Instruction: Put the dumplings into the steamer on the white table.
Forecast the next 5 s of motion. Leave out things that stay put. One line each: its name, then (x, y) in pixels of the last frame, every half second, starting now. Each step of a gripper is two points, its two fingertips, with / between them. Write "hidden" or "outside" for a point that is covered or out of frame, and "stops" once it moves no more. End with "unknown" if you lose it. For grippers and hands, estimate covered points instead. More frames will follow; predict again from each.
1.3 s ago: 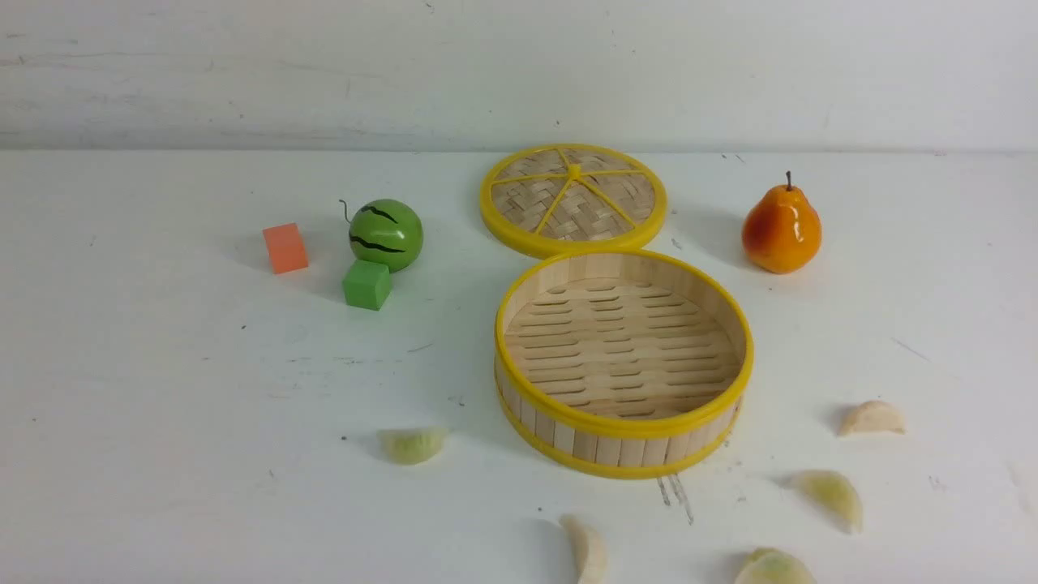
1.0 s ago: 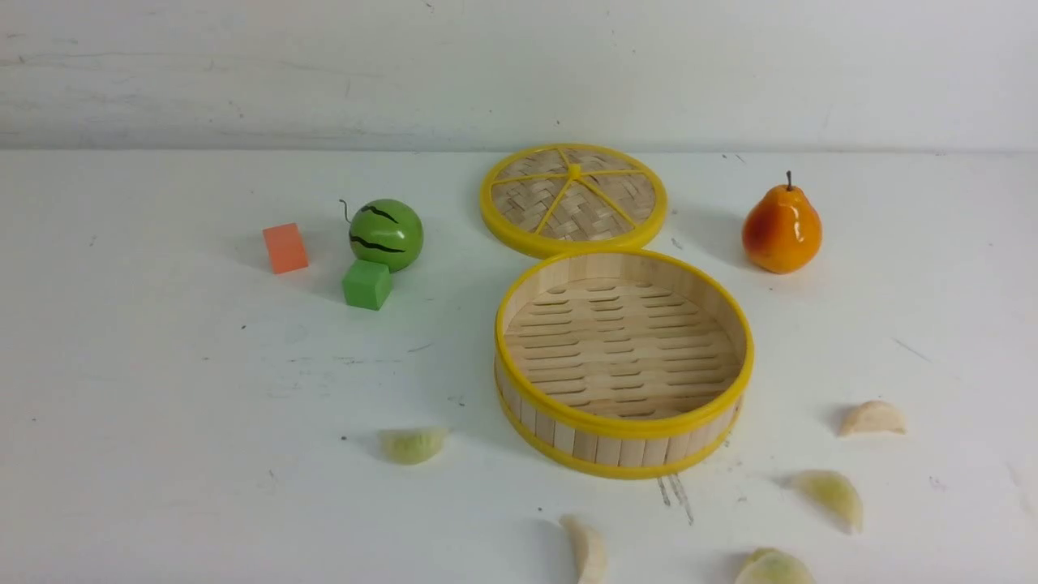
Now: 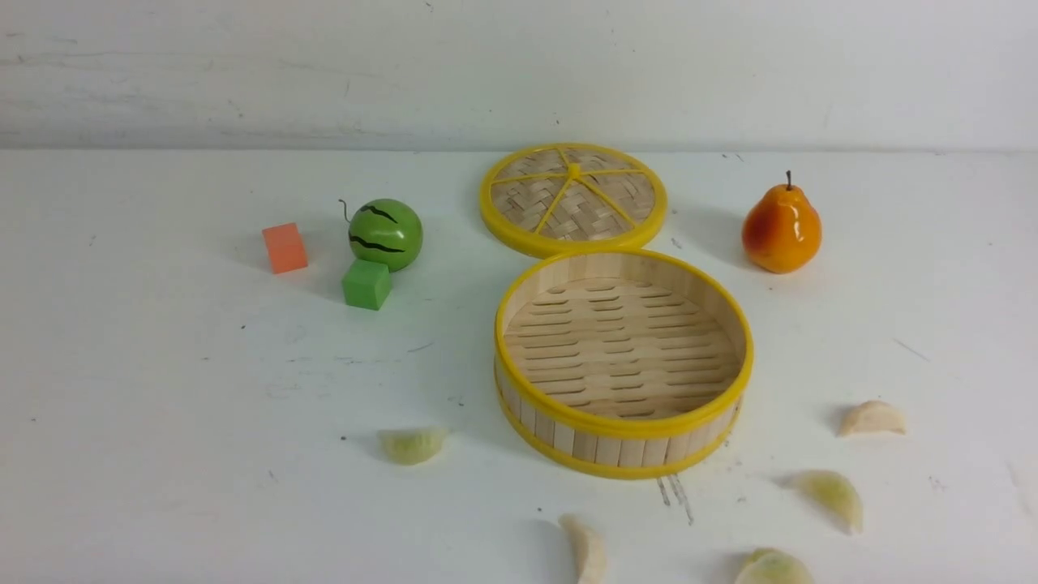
pale green dumpling: (412, 444) (412, 444) (412, 444) (412, 444) (412, 444) (412, 444) (412, 444) (411, 446) (405, 442) (488, 378) (641, 303)
robot's left gripper: outside outside outside/(31, 574) outside/(82, 565) (47, 494)/(48, 494) (117, 487)/(117, 487) (350, 423)/(379, 466) (429, 397)/(454, 449) (427, 450)/(437, 470) (482, 309)/(504, 321) (673, 298)/(698, 304)
robot's right gripper: outside outside outside outside outside (893, 435)/(893, 434) (857, 465)/(858, 465) (857, 488)/(858, 487) (856, 501)/(859, 498) (853, 508)/(857, 504) outside

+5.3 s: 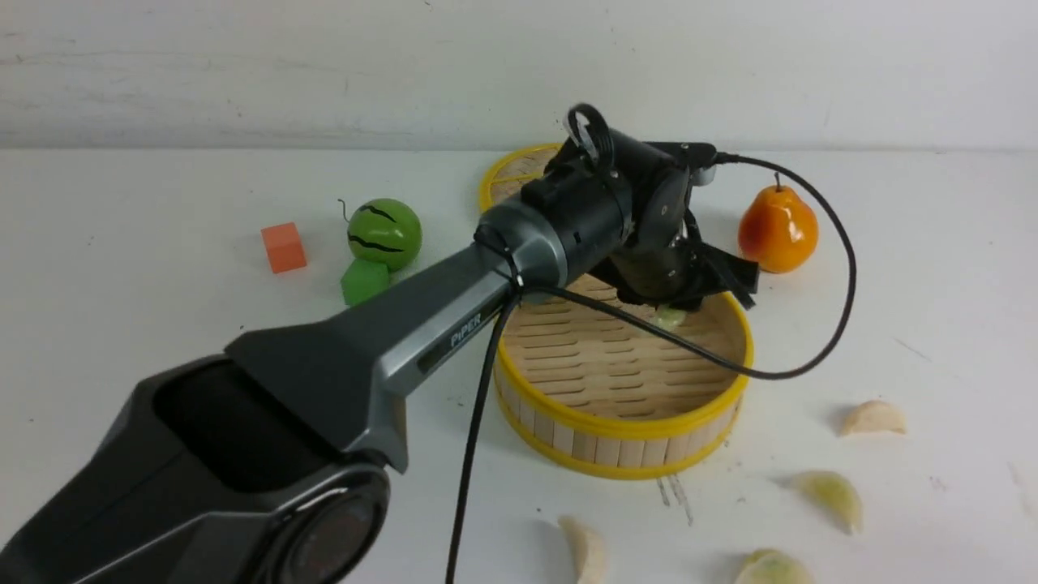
pale green dumpling: (667, 313) (661, 325) stops
white dumpling: (586, 550) (586, 550) (586, 550) (586, 550) (586, 550) hidden hidden hidden (616, 323) stops
robot's left gripper: (670, 298)/(693, 301) (633, 286)/(695, 293) (593, 126)/(680, 136) (468, 488)/(552, 527) (566, 547)/(640, 572) (570, 523)/(592, 535) (615, 288)/(639, 295) (605, 305)/(626, 308) (573, 302)/(616, 311) (507, 85)/(507, 85) (266, 386)/(266, 386)
robot's right gripper: outside outside outside outside outside outside outside outside (996, 580)/(996, 579) (879, 567)/(879, 566) (808, 535)/(813, 529)

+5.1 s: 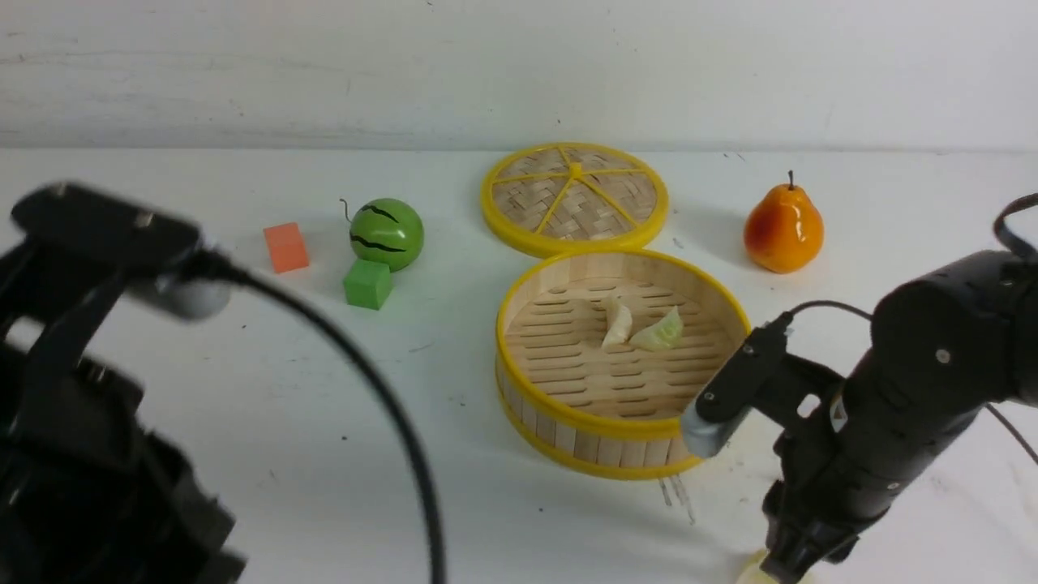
pale green dumpling: (774, 569) (752, 509) (695, 432) (578, 348) (565, 358) stops
pale green dumpling: hidden hidden (829, 496) (829, 496) (829, 496) (829, 495) (829, 472) (777, 428) (631, 363) (624, 393) (618, 391)
robot's left gripper: (221, 501)/(221, 501) outside outside outside outside outside outside stops
robot's right gripper: (783, 544)/(797, 522) outside/(760, 555) (665, 369)/(686, 353) (545, 354)/(567, 344) (584, 326)/(633, 297) (819, 464)/(861, 436) (803, 514)/(839, 489) (769, 390)/(793, 377) (615, 381)/(639, 371) (646, 350)/(696, 326) (866, 365)/(911, 343)

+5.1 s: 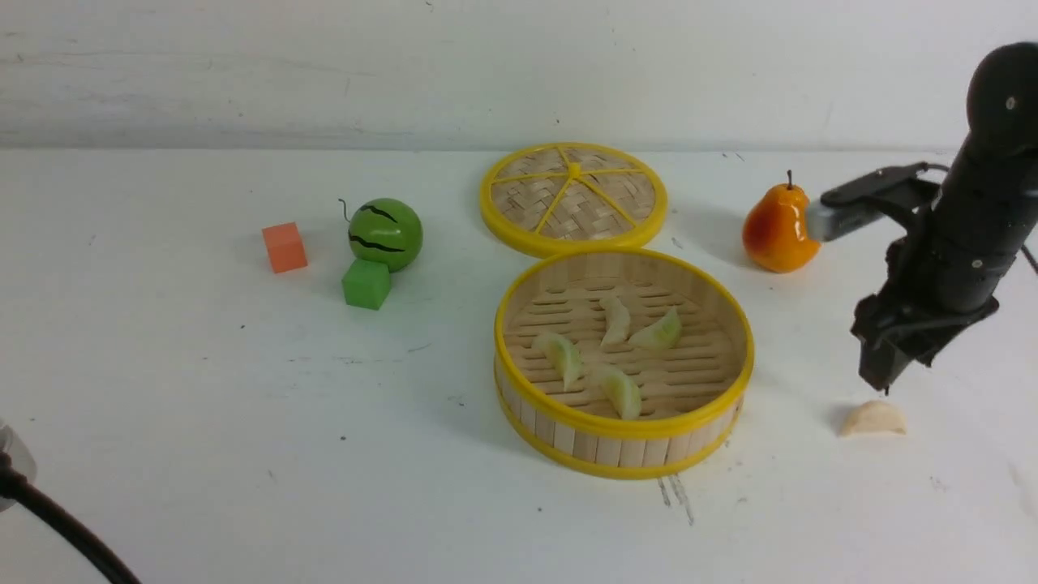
cream dumpling: (873, 420) (869, 432) (863, 396) (670, 355) (655, 378) stops
robot's right gripper: (870, 380)/(912, 356) (859, 447)/(881, 418) (860, 403)/(880, 390) (687, 349)/(710, 336) (649, 373)/(692, 355) (705, 188)/(706, 188) (958, 232)/(958, 231) outside outside outside outside

